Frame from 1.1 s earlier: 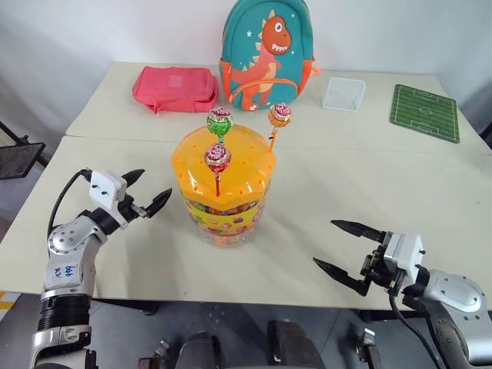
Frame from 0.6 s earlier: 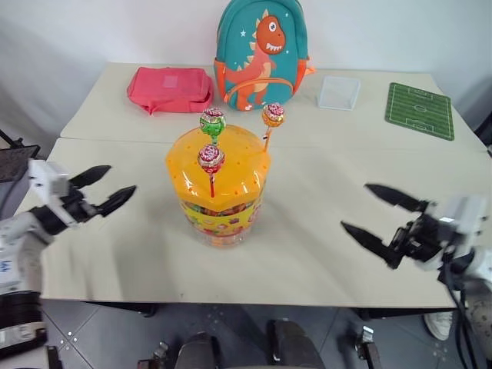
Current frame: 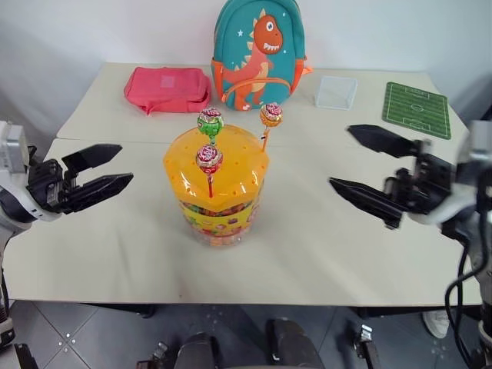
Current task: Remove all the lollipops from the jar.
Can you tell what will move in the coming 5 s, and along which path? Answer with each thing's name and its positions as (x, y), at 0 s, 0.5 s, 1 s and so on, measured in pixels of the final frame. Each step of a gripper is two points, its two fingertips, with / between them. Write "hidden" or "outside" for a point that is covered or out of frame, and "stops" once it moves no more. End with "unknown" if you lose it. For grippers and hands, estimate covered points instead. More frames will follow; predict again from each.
orange lollipop: (269, 124) (274, 124) (274, 118) (314, 140) (373, 190) (371, 206) stops
green lollipop: (211, 129) (216, 130) (213, 130) (211, 131) (210, 132) (202, 133) (198, 133) (203, 133) (198, 128) (301, 148) (404, 182)
red lollipop: (209, 166) (215, 167) (212, 168) (208, 169) (206, 171) (202, 171) (197, 171) (201, 171) (191, 168) stops
left gripper: (122, 147)/(134, 175) (139, 150)/(147, 188) (143, 161)/(154, 204) (149, 178)/(158, 224) (158, 203)/(164, 253) (145, 200)/(155, 245) (122, 190)/(137, 228) (134, 192)/(147, 229) (137, 190)/(150, 228) (155, 208)/(164, 252) (171, 225)/(176, 275)
right gripper: (347, 128)/(328, 179) (284, 130)/(270, 165) (269, 128)/(258, 145) (307, 149)/(304, 153) (376, 194)/(371, 199) (368, 180)/(362, 201) (308, 135)/(305, 176) (211, 124)/(210, 170) (198, 147)/(200, 156) (303, 162)/(301, 167) (409, 187)/(405, 192)

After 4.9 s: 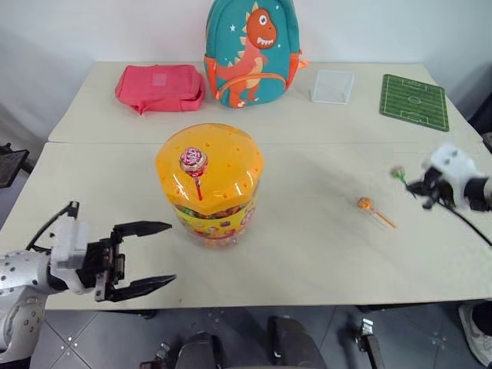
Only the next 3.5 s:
green lollipop: (402, 179) (410, 193) (418, 197) hidden (415, 194) stops
red lollipop: (194, 168) (184, 171) (188, 170) (188, 172) (190, 170) (294, 87) (393, 170) (418, 207)
left gripper: (172, 226)/(176, 276) (167, 219)/(175, 269) (134, 201)/(151, 244) (137, 209)/(151, 249) (141, 206)/(154, 246) (150, 202)/(163, 246) (179, 225)/(187, 277) (181, 226)/(190, 277)
right gripper: (407, 185)/(405, 188) (414, 196)/(404, 209) (303, 142)/(304, 178) (202, 167)/(209, 201) (179, 182)/(181, 192) (268, 105)/(268, 112) (386, 178)/(384, 183) (425, 209)/(415, 220)

